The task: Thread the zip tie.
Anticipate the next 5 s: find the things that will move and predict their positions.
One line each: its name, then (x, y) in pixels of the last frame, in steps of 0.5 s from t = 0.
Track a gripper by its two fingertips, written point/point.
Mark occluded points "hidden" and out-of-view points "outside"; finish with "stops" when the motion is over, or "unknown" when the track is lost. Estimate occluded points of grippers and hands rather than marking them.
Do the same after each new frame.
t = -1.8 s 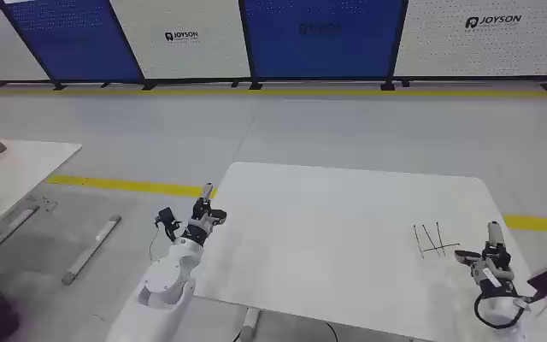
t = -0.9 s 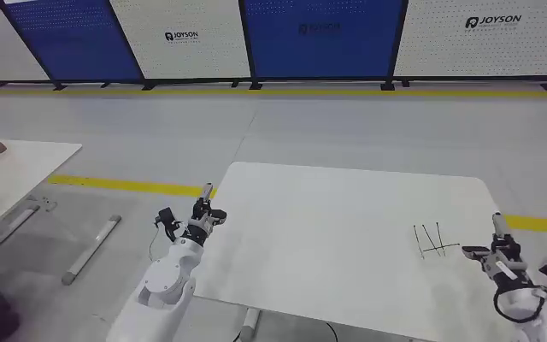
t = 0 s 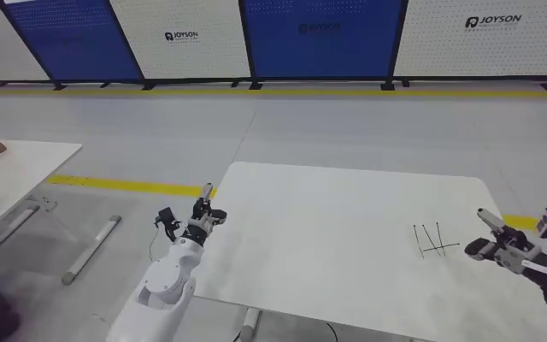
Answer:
robot's right gripper: (480, 211)/(467, 245) (461, 212)/(474, 250) (456, 214)/(469, 250) (469, 215)/(480, 255) (453, 219)/(472, 254) (446, 217)/(472, 249) (441, 221)/(468, 252) (443, 229)/(462, 251) (449, 235)/(461, 249) (455, 241)/(456, 242) (459, 238)/(459, 238)

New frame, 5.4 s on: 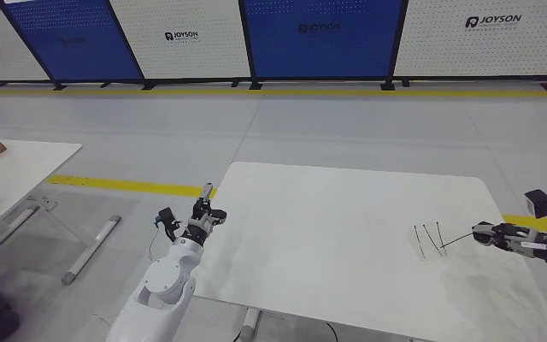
black zip tie: (458, 239) (457, 240) (395, 222) (375, 225) (350, 225) (336, 219) (329, 221) (326, 221) stops
robot's left gripper: (220, 210)/(209, 181) (220, 210)/(209, 181) (220, 210)/(209, 181) (234, 206)/(223, 178) (280, 225)/(277, 195) (302, 236)/(310, 210) (319, 242)/(326, 214) (326, 236)/(323, 203) (327, 229)/(322, 201) (329, 215)/(329, 214) (329, 214)/(329, 214)
robot's right gripper: (472, 229)/(472, 229) (472, 230)/(472, 231) (393, 214)/(393, 214) (391, 215)/(391, 215) (367, 218)/(367, 218) (351, 212)/(351, 212) (343, 215)/(343, 215) (339, 214)/(339, 214) stops

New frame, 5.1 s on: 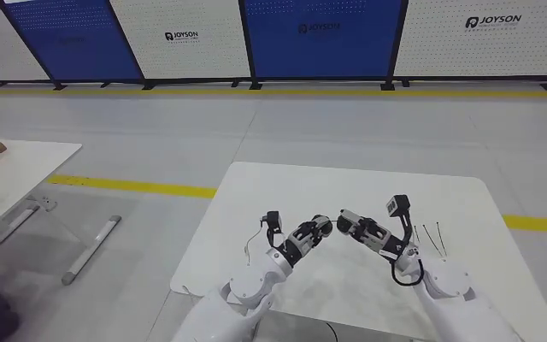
black zip tie: (324, 221) (326, 233) (323, 234) (321, 234) (321, 234) (321, 234) (322, 230) (321, 212) (312, 216) (309, 230) (327, 230)
robot's left gripper: (329, 215)/(329, 215) (332, 229)/(332, 228) (328, 223)/(329, 223) (329, 230)/(329, 229) (329, 230)/(329, 229) (329, 230)/(329, 229) (329, 230)/(329, 229) (330, 200)/(329, 200) (321, 208)/(321, 208) (313, 223)/(313, 223) (334, 224)/(334, 223)
robot's right gripper: (341, 211)/(338, 218) (367, 203)/(348, 227) (366, 203)/(348, 228) (361, 209)/(360, 235) (394, 204)/(398, 231) (393, 204)/(419, 231) stops

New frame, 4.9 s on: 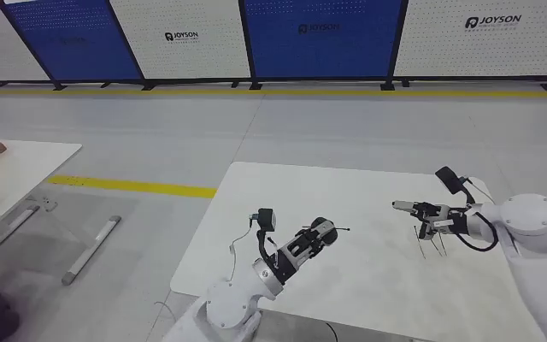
black zip tie: (327, 227) (327, 240) stops
black zip tie: (432, 239) (432, 239) (432, 239) (432, 239) (432, 239) (432, 239) (432, 239) (432, 239) (432, 240) (430, 236) (430, 225)
robot's left gripper: (334, 220)/(334, 220) (335, 234)/(335, 234) stops
robot's right gripper: (393, 204)/(419, 231) (393, 204)/(419, 231) (411, 210)/(456, 218) (417, 216)/(468, 217) (411, 231)/(455, 219) (411, 237)/(451, 226) (423, 237)/(438, 233) (424, 241)/(435, 239) (423, 244)/(434, 242) (429, 243)/(429, 243) (427, 235)/(428, 235)

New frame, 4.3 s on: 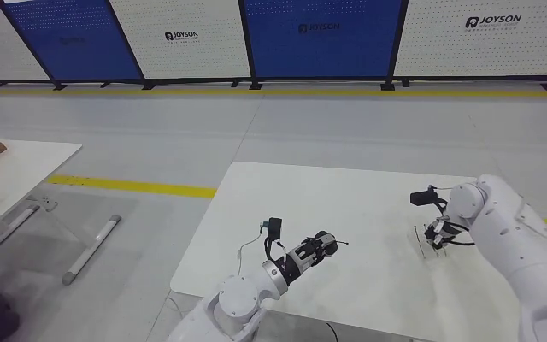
black zip tie: (327, 240) (327, 240) (327, 240) (327, 240) (327, 240) (326, 237) (324, 231) (322, 226) stops
black zip tie: (431, 240) (430, 229) (429, 218) (421, 227) (421, 227) (414, 224) (400, 217) (385, 210) (367, 210) (362, 211) (360, 210)
robot's left gripper: (335, 234)/(335, 234) (335, 234)/(335, 234) (335, 234)/(335, 234) (335, 234)/(335, 234) (335, 234)/(335, 234) (335, 234)/(335, 234) (330, 226)/(331, 226) (328, 219)/(329, 219) (330, 215)/(330, 215) stops
robot's right gripper: (426, 244)/(430, 244) (429, 239)/(429, 239) (429, 221)/(429, 221) (420, 230)/(420, 230) (420, 230)/(420, 230) (420, 230)/(420, 230) (393, 217)/(393, 217) (382, 212)/(382, 212) (364, 210)/(365, 210) (355, 212)/(355, 212) (356, 208)/(356, 208)

